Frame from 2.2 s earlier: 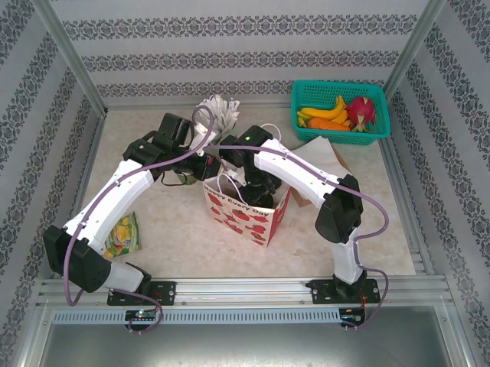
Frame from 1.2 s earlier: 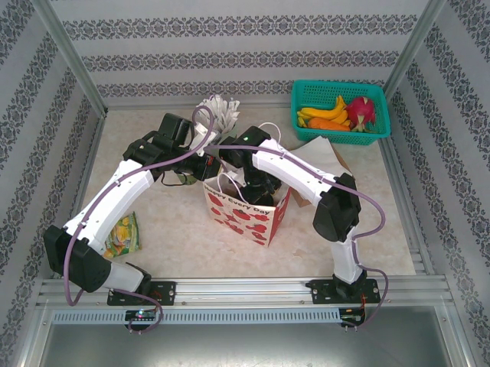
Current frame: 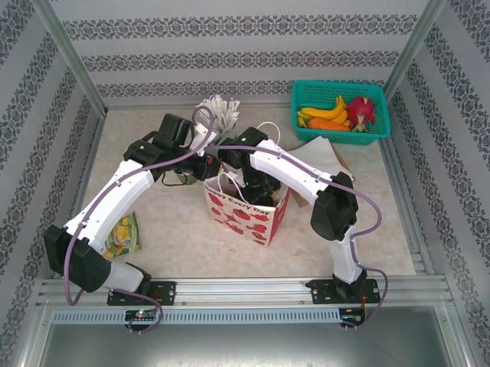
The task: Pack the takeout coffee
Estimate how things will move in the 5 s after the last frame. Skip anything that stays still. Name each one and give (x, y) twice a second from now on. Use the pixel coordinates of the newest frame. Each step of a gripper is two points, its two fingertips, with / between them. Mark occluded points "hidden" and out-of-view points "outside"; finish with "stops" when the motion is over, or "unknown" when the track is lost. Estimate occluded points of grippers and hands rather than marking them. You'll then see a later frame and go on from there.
paper bag with red fruit print: (247, 200) (247, 200) (245, 198) (245, 192) (247, 188) (249, 194) (249, 196) (250, 200) (245, 197) (240, 194) (237, 190)
coffee cup with black lid: (260, 204) (260, 204) (258, 202) (256, 197) (256, 191) (258, 184) (262, 180) (261, 188) (256, 191) (250, 195) (249, 196)
robot's left gripper: (221, 169)/(221, 169) (221, 169)/(221, 169) (221, 169)/(221, 169) (219, 163)/(220, 164) (223, 157)/(223, 157) (221, 168)/(222, 168) (221, 170)/(222, 170) (222, 171)/(223, 171) (217, 168)/(217, 168) (211, 169)/(211, 169) (206, 169)/(206, 169)
robot's right gripper: (253, 215)/(270, 200) (253, 215)/(270, 200) (253, 215)/(270, 199) (246, 205)/(264, 190) (244, 194)/(264, 180) (245, 190)/(265, 175) (251, 183)/(273, 168) (253, 197)/(269, 178) (250, 201)/(265, 182) (243, 204)/(258, 185) (242, 205)/(257, 187)

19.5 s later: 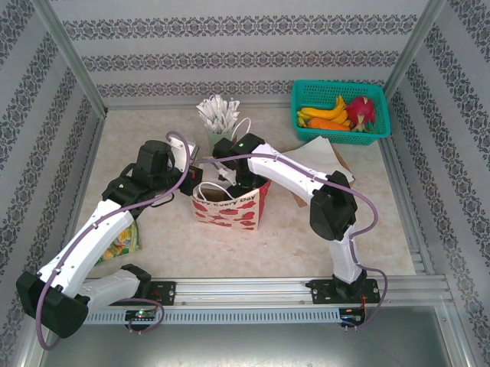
robot's right gripper: (239, 211)/(256, 196) (235, 212)/(255, 195) (234, 210)/(255, 193) (234, 208)/(255, 190) (233, 203)/(255, 186) (232, 196)/(254, 179) (233, 195)/(255, 178) (233, 194)/(256, 176) (236, 184)/(248, 176) (226, 187)/(227, 186) (231, 192)/(231, 192)

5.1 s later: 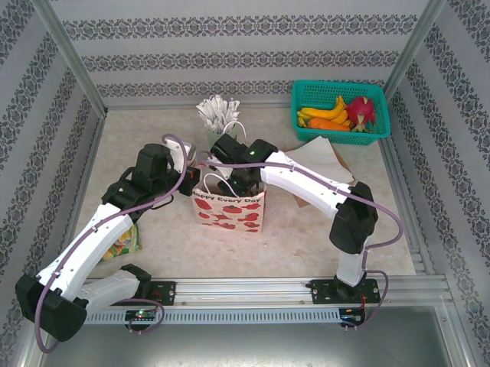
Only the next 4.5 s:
paper bag with red fruit print: (230, 193) (230, 196) (231, 197) (231, 198) (232, 199) (236, 203) (238, 204) stops
robot's right gripper: (231, 193)/(232, 193) (229, 188)/(229, 188) (225, 196)/(225, 196) (231, 201)/(232, 201) (238, 201)/(238, 201) (245, 205)/(245, 205) (244, 210)/(245, 209) (245, 209)/(245, 208) stops

